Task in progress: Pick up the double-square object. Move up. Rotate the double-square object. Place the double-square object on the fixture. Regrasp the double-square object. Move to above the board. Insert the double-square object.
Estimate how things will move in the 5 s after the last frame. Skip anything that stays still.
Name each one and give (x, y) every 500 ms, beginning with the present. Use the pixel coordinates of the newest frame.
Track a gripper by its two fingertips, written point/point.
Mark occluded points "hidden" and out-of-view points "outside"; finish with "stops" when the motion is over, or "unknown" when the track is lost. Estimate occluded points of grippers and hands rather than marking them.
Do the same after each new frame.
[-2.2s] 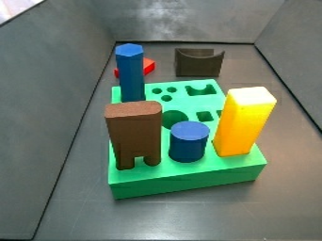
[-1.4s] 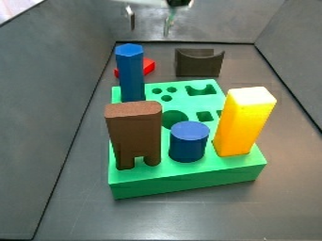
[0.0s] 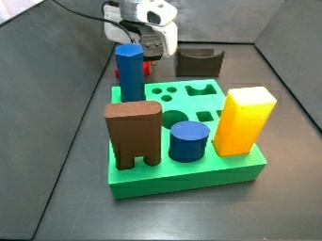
red double-square block: (134, 68) (134, 68) (133, 66) (132, 52) (136, 31) (136, 26) (136, 25) (135, 24) (135, 23) (136, 23) (139, 22)
gripper: (147, 71)/(136, 68) (147, 71)/(136, 67) (145, 70)/(135, 66) (145, 55)/(134, 52) (150, 34)/(139, 31) (149, 30)/(139, 26) (147, 30)/(141, 26) (145, 31)/(144, 26) (143, 31)/(146, 25) (141, 31)/(148, 26) (139, 30)/(149, 26)

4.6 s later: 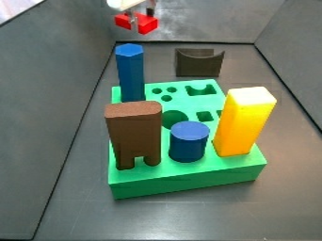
red double-square block: (137, 23) (139, 22) (142, 21) (142, 21) (143, 31) (143, 46) (143, 53) (143, 56) stops
gripper: (141, 30)/(148, 26) (139, 30)/(150, 26) (138, 29)/(151, 27) (138, 28)/(151, 28) (137, 37)/(150, 37) (138, 54)/(150, 54) (132, 60)/(159, 59) (131, 44)/(159, 43) (129, 27)/(159, 25) (130, 34)/(157, 28) (132, 36)/(154, 27)

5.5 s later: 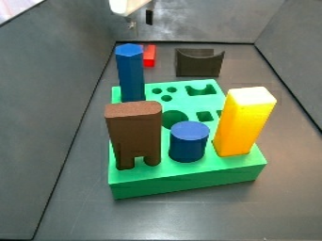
red double-square block: (143, 56) (143, 56) (143, 56) (143, 56) (143, 56) (143, 56) (143, 56) (143, 56) (143, 54) (143, 46) (143, 38)
gripper: (136, 37)/(150, 26) (141, 38)/(145, 25) (147, 38)/(141, 26) (152, 37)/(136, 26) (155, 35)/(132, 28) (157, 33)/(130, 30) (158, 32)/(129, 31) (157, 46)/(130, 46) (157, 59)/(131, 58) (151, 59)/(139, 59) (151, 45)/(138, 45)

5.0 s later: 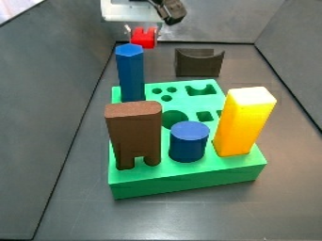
red double-square block: (143, 38) (142, 21) (141, 6) (147, 0) (162, 0) (176, 1) (190, 1) (200, 3) (202, 6) (201, 23) (200, 40)
gripper: (151, 45)/(138, 45) (151, 30)/(138, 30) (150, 7)/(136, 7) outside outside outside (199, 5)/(183, 5) (212, 7)/(196, 8) (213, 6)/(197, 7) (211, 16)/(196, 17) (209, 42)/(195, 42)

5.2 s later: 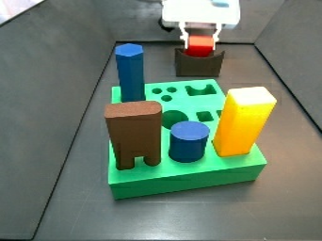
red double-square block: (200, 47) (200, 54) stops
gripper: (208, 52)/(194, 52) (208, 56)/(195, 55) (219, 50)/(188, 50) (224, 25)/(191, 25) (231, 6)/(194, 4) (232, 2)/outside (230, 3)/outside outside outside outside (219, 11)/(185, 9)

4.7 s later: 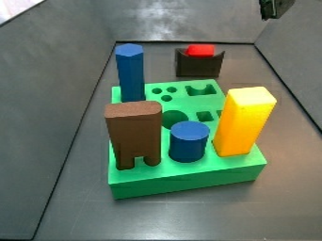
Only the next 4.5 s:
red double-square block: (200, 55) (200, 55) (200, 55) (199, 54) (198, 54) (199, 43) (204, 19) (205, 3) hidden hidden
gripper: outside (216, 22)/(184, 21) (213, 42)/(183, 43) (213, 53)/(184, 54) (206, 55)/(189, 55) (207, 44)/(194, 44) (213, 19)/(198, 19) outside outside outside

